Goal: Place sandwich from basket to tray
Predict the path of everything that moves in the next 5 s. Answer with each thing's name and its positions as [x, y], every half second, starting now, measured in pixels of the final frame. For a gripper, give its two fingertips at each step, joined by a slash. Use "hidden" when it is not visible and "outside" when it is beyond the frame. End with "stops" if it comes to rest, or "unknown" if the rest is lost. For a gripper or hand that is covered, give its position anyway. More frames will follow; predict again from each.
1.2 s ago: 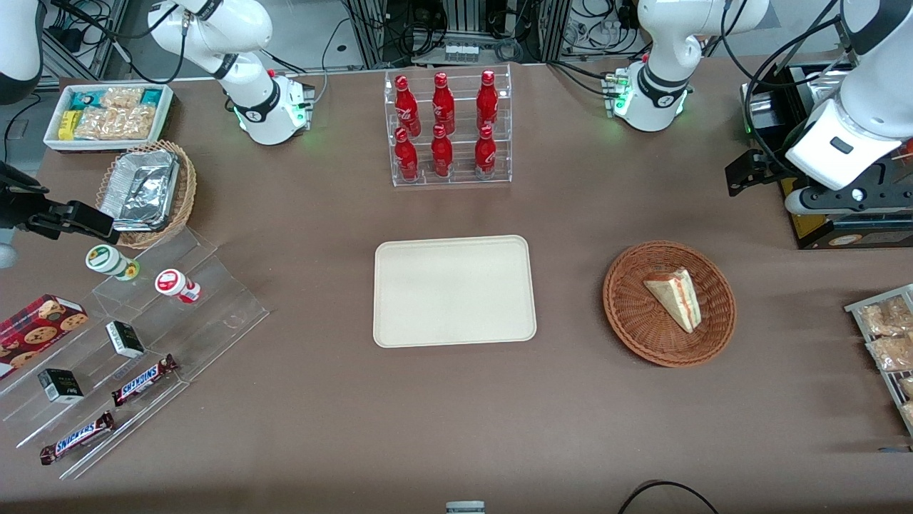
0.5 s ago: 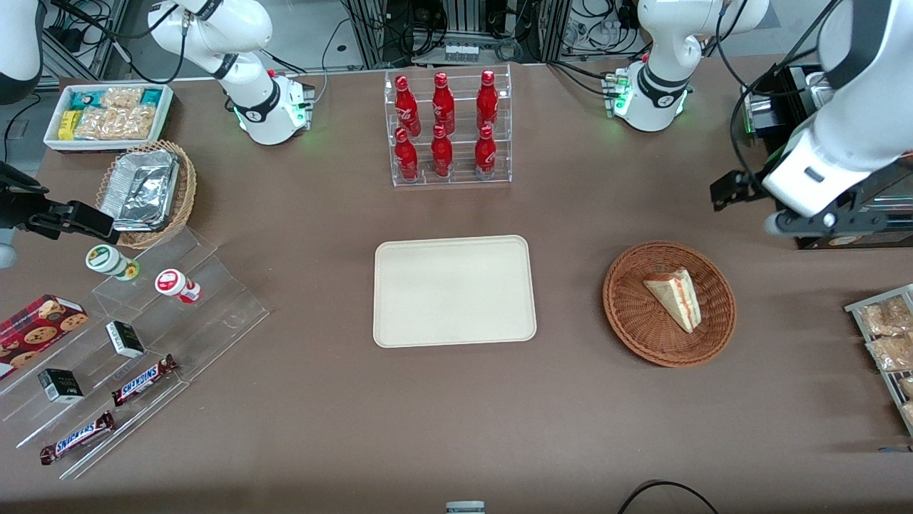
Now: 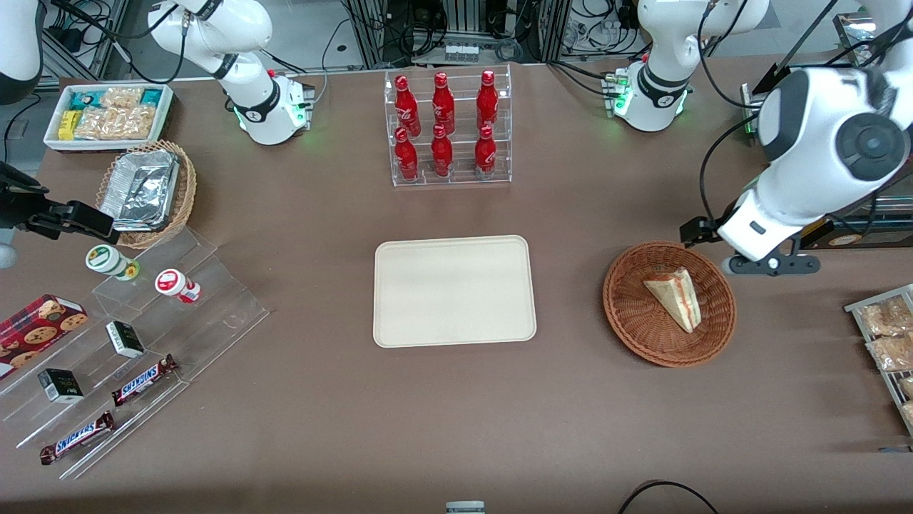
wrapped triangular sandwich: [675, 297] [675, 297] [675, 297] [675, 297] [675, 297] [675, 297] [675, 297] [675, 296] [662, 293] [612, 290] [538, 289]
gripper: [688, 244]/[737, 243] [668, 260]/[712, 260] [673, 270]/[715, 268] [675, 279]/[713, 267] [668, 288]/[696, 267] [663, 288]/[692, 266] [660, 294]/[688, 273] [664, 290]/[677, 282] [670, 282]/[680, 278] [608, 271]/[616, 270] [530, 269]/[538, 268]

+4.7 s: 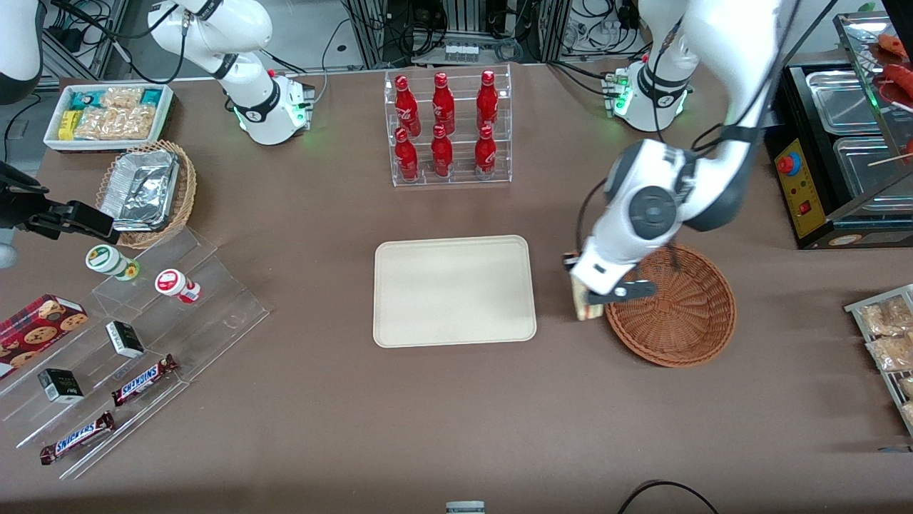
wrapped triangular sandwich: [588, 290] [512, 288] [469, 286] [456, 288] stops
gripper: [582, 269]/[589, 267] [507, 268]/[514, 267] [461, 268]/[468, 266] [451, 274]/[458, 273] [448, 271]/[455, 270] [448, 274]/[455, 273] [440, 277]/[462, 272] [428, 272]/[467, 263] [448, 256]/[491, 249] [510, 260]/[559, 255] [586, 255]/[637, 256]

